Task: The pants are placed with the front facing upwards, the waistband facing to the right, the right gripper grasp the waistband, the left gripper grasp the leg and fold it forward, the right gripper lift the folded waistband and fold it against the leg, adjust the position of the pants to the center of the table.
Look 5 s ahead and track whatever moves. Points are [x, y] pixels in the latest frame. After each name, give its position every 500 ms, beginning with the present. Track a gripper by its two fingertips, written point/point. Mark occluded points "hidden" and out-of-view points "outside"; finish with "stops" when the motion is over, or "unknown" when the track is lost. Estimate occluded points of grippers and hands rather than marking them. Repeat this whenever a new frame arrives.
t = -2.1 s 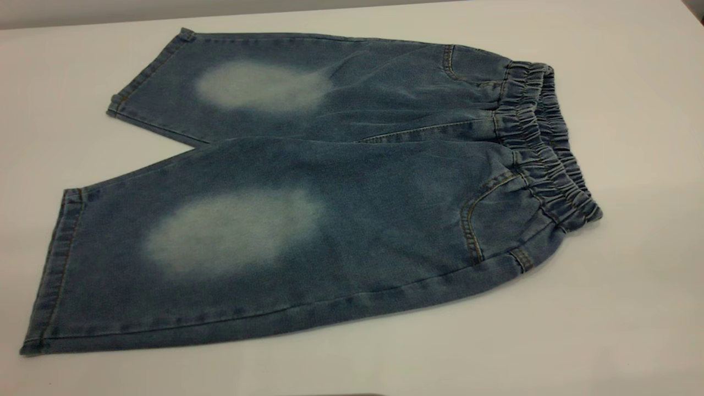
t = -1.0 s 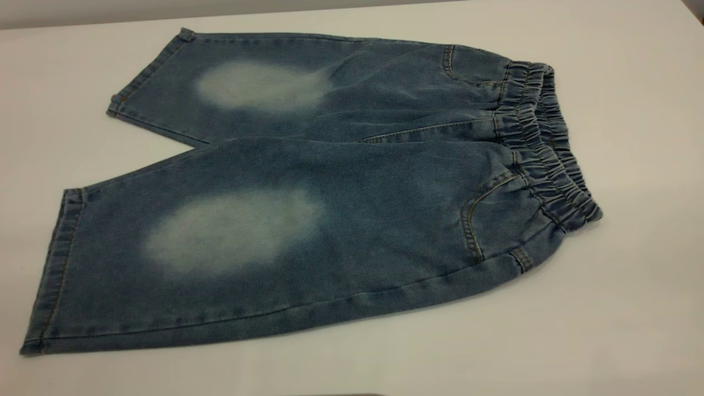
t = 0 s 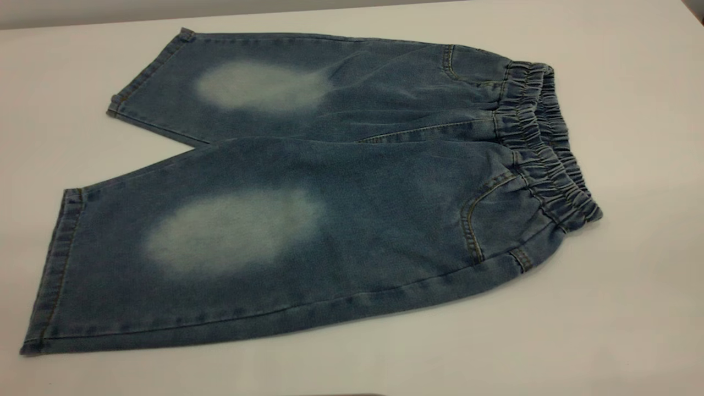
left gripper: outside outside outside [47, 75]/[39, 86] [52, 80]/[43, 90] [54, 82]/[44, 92] [54, 82]/[44, 92] [54, 80]/[44, 91] [54, 80]/[44, 91] [41, 126]/[30, 136] [28, 172]/[17, 182]
right gripper: outside outside outside [569, 157]/[627, 194] [544, 184]/[598, 220] [539, 195]/[592, 229] [542, 199]/[594, 230] [529, 184]/[578, 214] [530, 183]/[573, 211] [534, 187]/[565, 208] [537, 192]/[558, 204]

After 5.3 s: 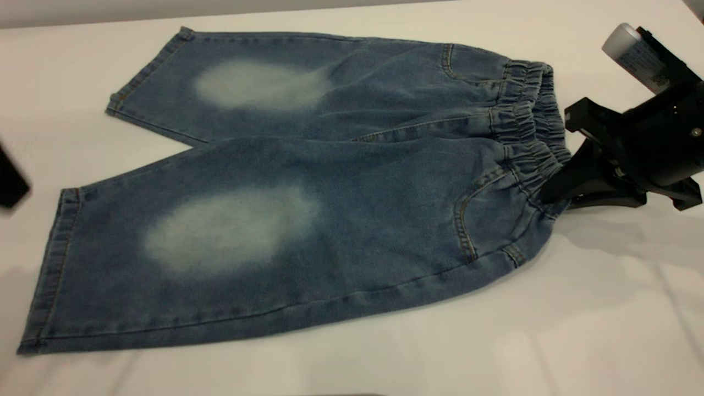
left gripper: [21, 198]/[9, 207] [33, 303]/[20, 305] [53, 346]/[40, 342] [53, 349]/[40, 347] [48, 353]/[36, 349] [44, 342]/[33, 343] [32, 330]/[21, 329] [31, 354]/[22, 344] [42, 375]/[32, 360] [49, 359]/[38, 354] [51, 320]/[41, 325]

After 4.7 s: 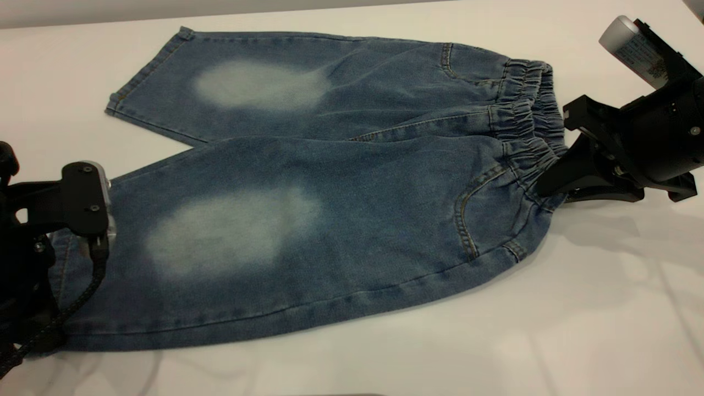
blue denim pants: [301, 187] [301, 183] [305, 178] [289, 151] [278, 125] [317, 117] [363, 110] [380, 108] [387, 108] stops
left gripper: [51, 348]/[40, 350] [51, 299]/[42, 305] [5, 255]/[0, 264] outside outside [119, 3]/[112, 9] [185, 9]/[176, 14] [200, 31]/[191, 36] [212, 36]/[202, 43] [213, 29]/[202, 39] [215, 16]/[202, 34]
right gripper: [536, 188]/[550, 197] [528, 182]/[544, 193] [539, 161]/[556, 173] [546, 115]/[561, 130] [550, 74]/[562, 90] [518, 75]/[523, 93] [557, 63]/[559, 80] [575, 68]/[578, 84] [582, 59]/[588, 89] [570, 31]/[589, 84] [553, 84]/[596, 141]

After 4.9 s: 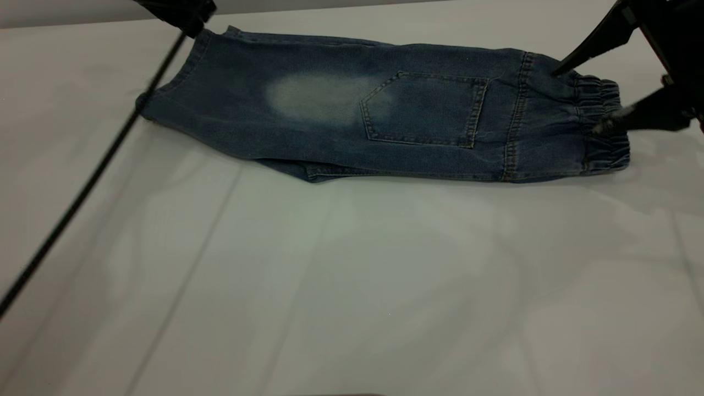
blue denim pants: [387, 107] [387, 107] [387, 106] [381, 105] [356, 101] [359, 100] [362, 99] [362, 101] [363, 105] [364, 108] [368, 112]
left gripper: [209, 15]/[196, 34] [247, 18]/[232, 37] [266, 22]/[247, 42] [279, 37]/[261, 60] [322, 83]/[307, 112] [327, 72]/[311, 99] [331, 61]/[315, 87] [309, 79]/[292, 112] [327, 109]/[311, 142] [309, 73]/[295, 109] outside
right gripper: [552, 74]/[594, 130] [555, 137]/[605, 196] [564, 123]/[607, 174] [570, 104]/[601, 142] [561, 70]/[572, 84] outside outside outside outside outside outside

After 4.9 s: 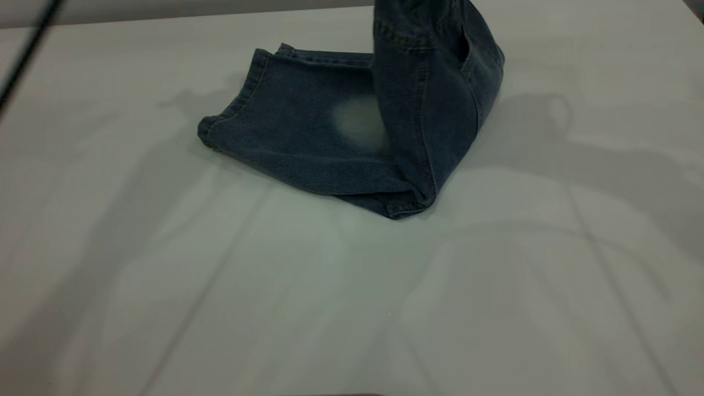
blue denim pants: [368, 112] [365, 112] [357, 117] [351, 117] [349, 118] [348, 119] [348, 119] [350, 122] [354, 131] [350, 142] [320, 163]
right gripper: outside outside [337, 4]/[352, 15] [302, 13]/[335, 26] [264, 28]/[318, 38] [253, 39]/[319, 50] [276, 78]/[334, 97] [294, 122]/[345, 139] [302, 147]/[357, 154] [302, 175]/[359, 170] [275, 209]/[330, 190]

